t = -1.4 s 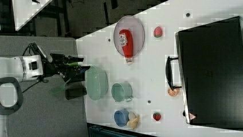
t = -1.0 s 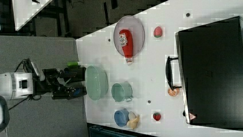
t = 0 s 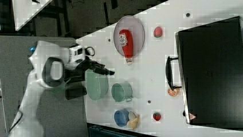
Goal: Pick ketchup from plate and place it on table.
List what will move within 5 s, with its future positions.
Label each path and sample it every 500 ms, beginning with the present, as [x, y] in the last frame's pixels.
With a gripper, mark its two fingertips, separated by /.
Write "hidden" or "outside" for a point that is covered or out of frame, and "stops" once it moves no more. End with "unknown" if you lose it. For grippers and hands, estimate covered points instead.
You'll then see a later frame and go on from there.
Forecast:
red ketchup bottle: [127, 45] [127, 45] [127, 44] [127, 43] [127, 42] [125, 39] [120, 42] [112, 45] [110, 52] [138, 79] [145, 82]
black two-finger gripper: [114, 73]/[105, 66] [121, 60]/[114, 57] [126, 52]/[120, 51] [130, 48]/[123, 47] [133, 44]/[127, 44] [132, 41]/[125, 41] [129, 44]/[121, 44] [121, 48]/[113, 47] [119, 56]/[111, 55] [145, 84]/[137, 82] [150, 86]/[143, 84]

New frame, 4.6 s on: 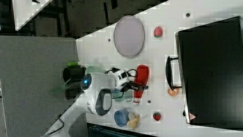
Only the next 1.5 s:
red ketchup bottle: [141, 83] [146, 82] [146, 81] [145, 80]
black two-finger gripper: [148, 87]/[140, 85] [151, 86]/[143, 84] [137, 79]/[127, 73] [122, 72]/[110, 62]

